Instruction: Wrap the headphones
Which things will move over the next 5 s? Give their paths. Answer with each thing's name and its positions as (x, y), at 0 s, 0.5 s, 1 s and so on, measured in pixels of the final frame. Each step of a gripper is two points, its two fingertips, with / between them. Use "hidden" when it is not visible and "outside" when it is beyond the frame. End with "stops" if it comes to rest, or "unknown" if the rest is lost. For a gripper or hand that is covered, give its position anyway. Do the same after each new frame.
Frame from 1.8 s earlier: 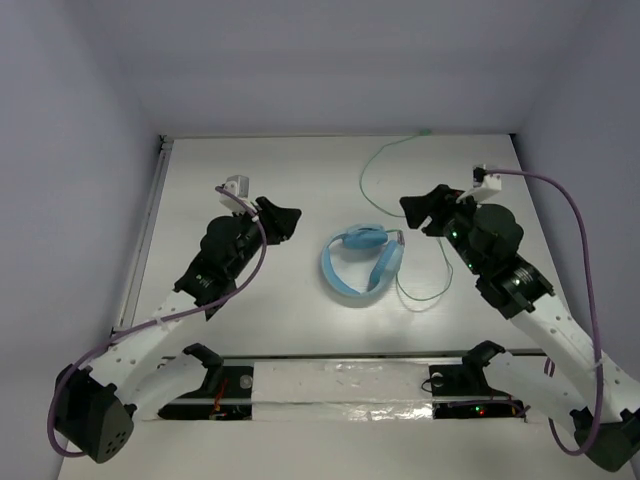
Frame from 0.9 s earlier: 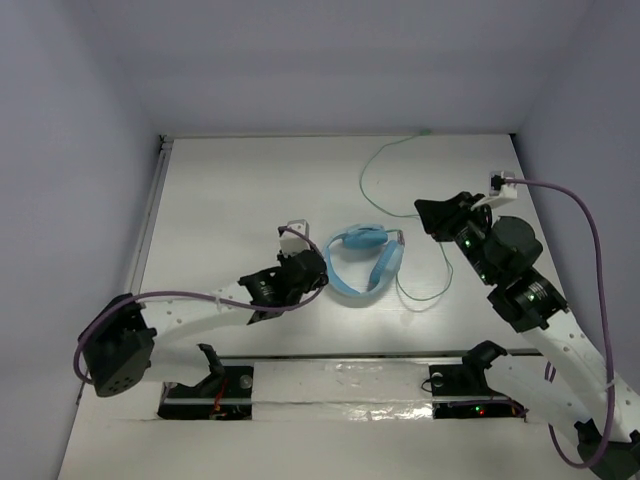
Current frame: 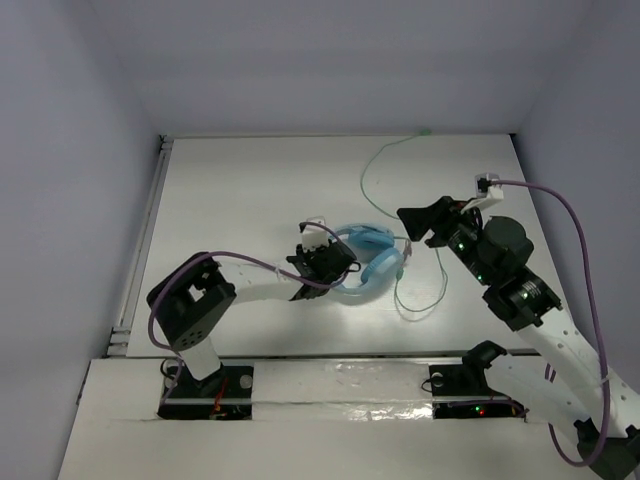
light blue headphones: (362, 260) (348, 256) (350, 253) (347, 251) (318, 175) (317, 154) (304, 124) (279, 82) (268, 96) (268, 113) (303, 154)
green headphone cable: (406, 225) (402, 229) (401, 230) (396, 232) (374, 209) (377, 200) (374, 189) (364, 177) (348, 185) (338, 197) (342, 222)
robot's left gripper: (314, 267)/(325, 265) (297, 258)/(315, 256) (306, 256)/(319, 256) (304, 244)/(309, 244) (260, 171)/(265, 170) (265, 143)/(270, 143) (262, 116)/(266, 115) (239, 81)/(242, 80) (244, 93)/(246, 91) (241, 132)/(244, 129) (252, 167)/(255, 164)
robot's right gripper: (398, 209)/(417, 209) (393, 209)/(411, 209) (393, 208)/(411, 209) (400, 214)/(400, 214) (377, 226)/(385, 222) (346, 235)/(361, 229) (341, 239)/(351, 235) (336, 242)/(348, 237) (321, 229)/(325, 227) (304, 251)/(304, 251) (307, 280)/(307, 280)

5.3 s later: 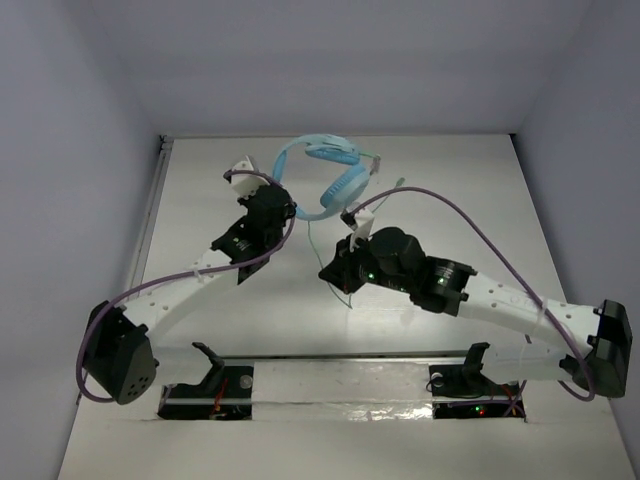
light blue headphones: (322, 176) (333, 218) (343, 241) (347, 251) (350, 248) (339, 237) (329, 226) (321, 212) (324, 189) (323, 168) (323, 150)
green headphone cable: (345, 235) (353, 237) (357, 242) (363, 251) (367, 260) (366, 255) (373, 252) (358, 243) (343, 213) (332, 191) (335, 172)
robot's left gripper: (276, 189)/(281, 187) (292, 220)/(297, 219) (294, 229)/(299, 229) (301, 240)/(306, 241) (302, 225)/(307, 226) (294, 216)/(299, 217) (293, 207)/(297, 208) (284, 193)/(287, 194) (296, 174)/(299, 174) (299, 157)/(301, 156) (299, 146)/(302, 145)
robot's right gripper: (320, 272)/(320, 272) (339, 234)/(339, 234) (368, 214)/(368, 214) (376, 204)/(376, 204) (385, 201)/(385, 201) (384, 203)/(384, 203) (373, 203)/(387, 200) (363, 216)/(374, 213) (337, 229)/(349, 225) (321, 230)/(332, 226) (320, 228)/(328, 225)

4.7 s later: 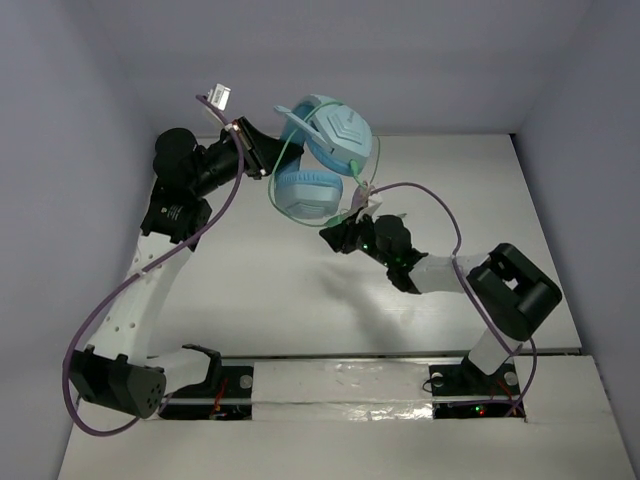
light blue headphones: (321, 157) (324, 143) (320, 132) (318, 126) (315, 128) (306, 129) (312, 165) (319, 204) (334, 245) (348, 274) (351, 279)
green headphone cable: (333, 178) (337, 167) (333, 160) (330, 157) (331, 160) (328, 163) (326, 188) (331, 222) (346, 256) (355, 279) (357, 284)
robot's left gripper: (300, 147)/(302, 147) (297, 137)/(299, 136) (284, 119)/(287, 118) (285, 122)/(288, 121) (285, 121)/(288, 120) (258, 125)/(261, 122) (253, 173)/(257, 170) (269, 208)/(274, 207) (301, 236)/(305, 237) (303, 250)/(308, 251) (306, 255)/(311, 257)
robot's right gripper: (320, 230)/(327, 228) (328, 242)/(338, 238) (343, 243)/(357, 238) (329, 220)/(350, 212) (332, 218)/(332, 218) (302, 241)/(302, 241) (296, 295)/(296, 295) (328, 272)/(328, 272) (341, 247)/(341, 247) (371, 225)/(371, 225) (377, 220)/(377, 220)

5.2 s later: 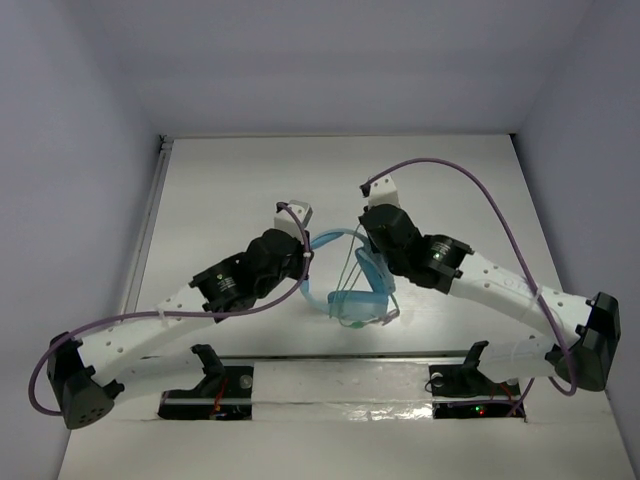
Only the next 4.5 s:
light blue headphones: (351, 277) (344, 263) (343, 253) (348, 230) (343, 205) (338, 195) (337, 204) (336, 203) (335, 196) (330, 200)
green headphone cable: (357, 282) (356, 271) (353, 262) (357, 240) (354, 214) (350, 198) (343, 204) (342, 202) (344, 195) (341, 196)
robot's left gripper: (308, 251)/(313, 252) (298, 238)/(302, 240) (296, 228)/(301, 229) (306, 207)/(310, 208) (298, 191)/(302, 191) (289, 201)/(294, 200) (291, 215)/(295, 213) (292, 206)/(299, 203) (274, 216)/(306, 204) (243, 196)/(277, 182)
robot's right gripper: (378, 222)/(378, 222) (380, 214)/(383, 214) (368, 212)/(375, 210) (359, 217)/(363, 215) (346, 243)/(347, 242) (334, 259)/(335, 259) (332, 273)/(335, 274) (352, 262)/(363, 266) (380, 234)/(404, 238) (428, 224)/(428, 224)

